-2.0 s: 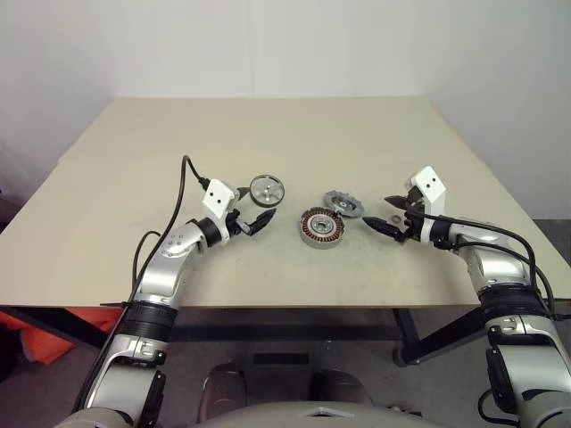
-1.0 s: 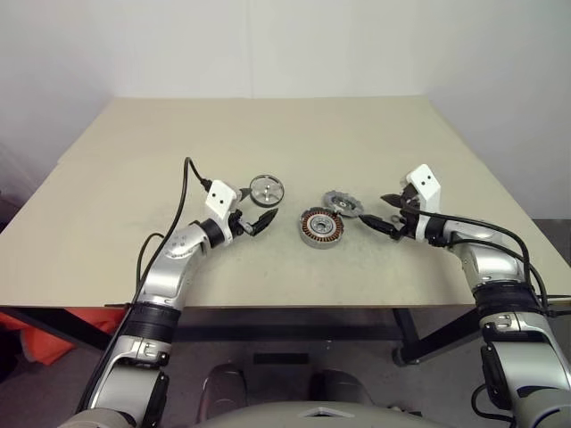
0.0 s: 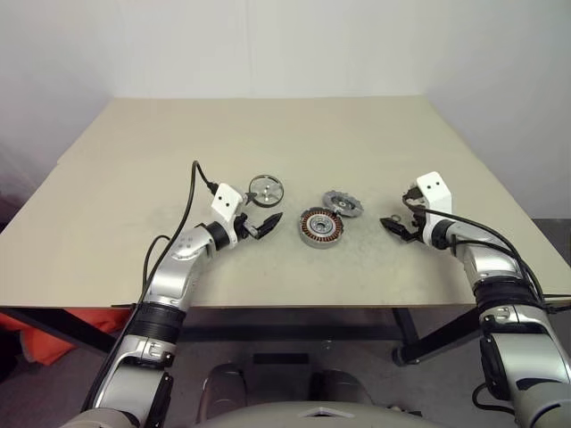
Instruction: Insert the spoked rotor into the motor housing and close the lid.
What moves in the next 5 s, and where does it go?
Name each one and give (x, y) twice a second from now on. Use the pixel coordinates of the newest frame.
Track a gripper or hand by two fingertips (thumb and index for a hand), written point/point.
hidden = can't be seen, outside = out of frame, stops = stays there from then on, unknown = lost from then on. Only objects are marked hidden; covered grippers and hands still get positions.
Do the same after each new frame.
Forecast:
small metal ring: (396, 218) (396, 218) (401, 219) (401, 219) (366, 210) (331, 223) (319, 225) stops
right gripper: (379, 218)/(402, 200) (391, 217)/(407, 210) (396, 222)/(405, 217) (396, 222)/(401, 217) (362, 212)/(368, 206) (328, 224)/(333, 218) (315, 227)/(322, 220) (316, 231)/(328, 216) (312, 232)/(332, 210) (310, 232)/(329, 210) (313, 226)/(323, 215)

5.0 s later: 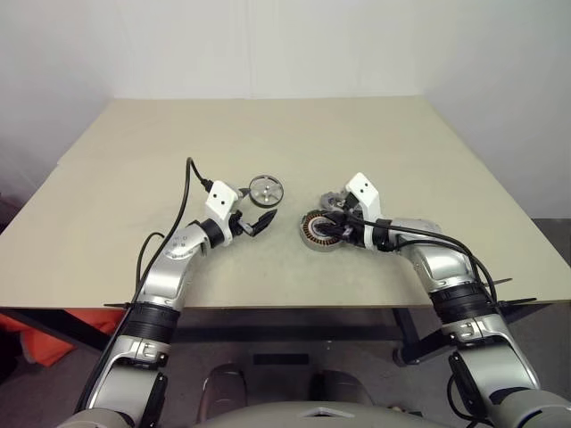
left gripper: (251, 189)/(277, 209) (251, 189)/(277, 209) (250, 189)/(277, 209) (249, 190)/(276, 209) (250, 190)/(276, 210) (248, 191)/(275, 210) (248, 191)/(275, 210) (243, 188)/(262, 201) (236, 185)/(242, 186) (254, 183)/(259, 186) (266, 184)/(270, 187)
right gripper: (313, 226)/(323, 215) (317, 221)/(319, 218) (318, 220)/(320, 217) (316, 222)/(319, 218) (320, 217)/(323, 214) (320, 219)/(322, 216) (316, 222)/(319, 219) (316, 214)/(319, 211) (322, 197)/(325, 193) (326, 194)/(329, 190) (329, 189)/(332, 185)

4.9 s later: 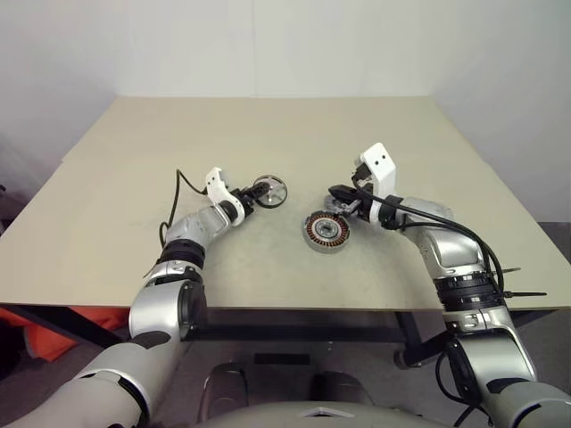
spoked rotor: (269, 192) (271, 188) (274, 185) (278, 197) (274, 199) (275, 200) (285, 199) (285, 198) (289, 191) (318, 204) (335, 215)
left gripper: (266, 183)/(270, 186) (266, 187)/(270, 190) (273, 178)/(277, 182) (269, 183)/(269, 187) (265, 188)/(267, 191) (260, 191)/(262, 194) (274, 190)/(276, 193) (277, 191)/(278, 194) (280, 185)/(282, 188) (307, 196)/(309, 200) (325, 207)/(326, 211)
right gripper: (328, 190)/(331, 186) (331, 183)/(334, 180) (350, 183)/(352, 179) (368, 187)/(370, 184) (359, 187)/(361, 184) (357, 187)/(360, 185) (357, 187)/(360, 185) (357, 187)/(360, 185) (358, 185)/(360, 183) (382, 209)/(385, 207) (385, 214)/(388, 211)

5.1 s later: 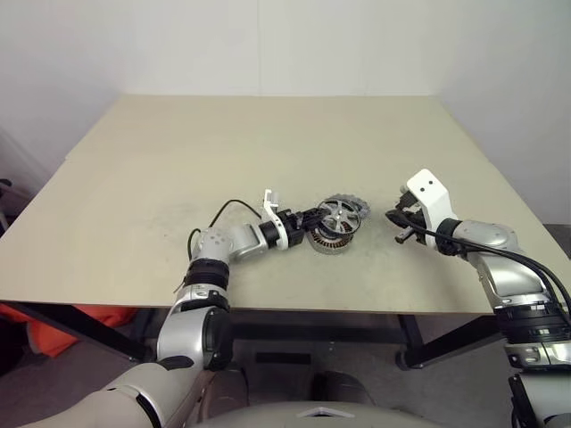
spoked rotor: (338, 218) (338, 223) (335, 223) (331, 227) (329, 229) stops
left gripper: (328, 209)/(329, 213) (327, 213)/(327, 218) (325, 213)/(326, 218) (319, 193)/(313, 205) (300, 185)/(294, 192) (277, 195)/(274, 203) (276, 198)/(273, 205) (274, 201)/(271, 207) (273, 204)/(270, 211) stops
right gripper: (385, 214)/(387, 211) (385, 214)/(387, 211) (381, 213)/(384, 210) (379, 212)/(382, 209) (357, 205)/(360, 202) (326, 222)/(328, 218) (328, 210)/(330, 206) (328, 215)/(331, 211) (323, 207)/(326, 203) (335, 217)/(339, 210) (346, 228)/(351, 217)
human hand: outside outside outside outside outside outside outside outside (543, 174)/(538, 175) (546, 167)/(540, 168) (548, 161)/(542, 161)

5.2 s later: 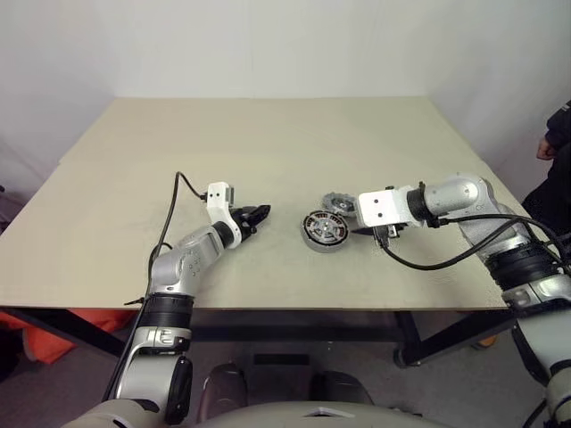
spoked rotor: (325, 228) (324, 228) (324, 227) (327, 219) (314, 214) (292, 212) (286, 217) (286, 217) (288, 209) (294, 188) (287, 189)
motor housing with copper coils: (324, 231) (324, 231) (324, 231) (325, 222) (312, 218) (291, 215) (286, 220) (286, 220) (288, 212) (291, 192) (285, 192)
gray motor lid: (342, 204) (342, 204) (342, 204) (357, 202) (355, 206) hidden (318, 213) (319, 212) (314, 201) (304, 174) (275, 172)
left gripper: (270, 205)/(269, 211) (267, 206)/(266, 212) (264, 207)/(263, 213) (262, 208)/(261, 213) (258, 208)/(260, 212) (250, 210)/(254, 212) (244, 210)/(251, 210) (242, 210)/(251, 210) (242, 210)/(253, 210) stops
right gripper: (351, 232)/(356, 219) (351, 240)/(352, 211) (348, 244)/(346, 212) (341, 240)/(344, 208) (324, 234)/(329, 205) (297, 231)/(308, 203) (287, 235)/(299, 202) (288, 229)/(304, 196) (298, 221)/(315, 197) (302, 222)/(320, 199) (303, 227)/(319, 200)
human hand: (550, 158)/(543, 159) (528, 159)/(522, 160) (503, 162)/(497, 164) (496, 159)/(490, 161) (494, 156)/(488, 158) (495, 156)/(489, 158) (452, 151)/(446, 156) (349, 170)/(336, 174) (288, 197)/(271, 201) (282, 180)/(271, 191) (401, 177)/(393, 189)

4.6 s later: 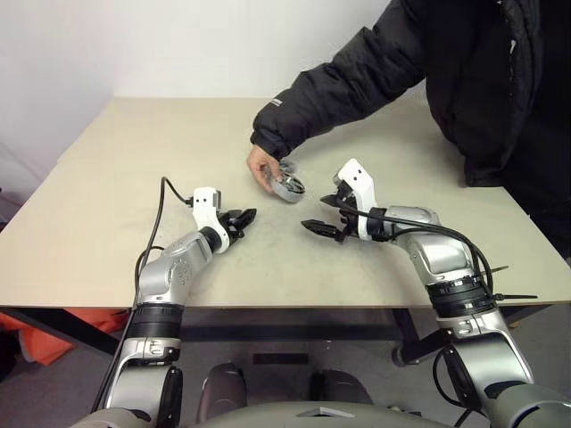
gray motor lid: (285, 169) (272, 172) (265, 175) (265, 175) (265, 175) (267, 174) (268, 174) stops
left gripper: (244, 210)/(257, 210) (243, 210)/(256, 210) (244, 209)/(258, 210) (258, 190)/(272, 199) (270, 180)/(283, 195) (269, 177)/(283, 195) (267, 175)/(274, 204) (268, 177)/(268, 210) (272, 179)/(271, 212) (276, 182)/(274, 215) (281, 184)/(279, 217)
right gripper: (301, 222)/(319, 199) (304, 228)/(319, 200) (305, 226)/(317, 195) (297, 222)/(305, 192) (291, 220)/(300, 190) (305, 213)/(319, 186) (318, 216)/(338, 189) (322, 218)/(345, 192) (326, 216)/(350, 191) (329, 214)/(354, 189) (331, 212)/(356, 188)
human hand: (280, 179)/(271, 192) (432, 176)/(423, 188) (534, 162)/(525, 172) (546, 150)/(537, 156) (550, 154)/(543, 157) (555, 157)/(548, 161) (557, 156)/(549, 161) (559, 158)/(552, 162) (562, 159)/(555, 163) stops

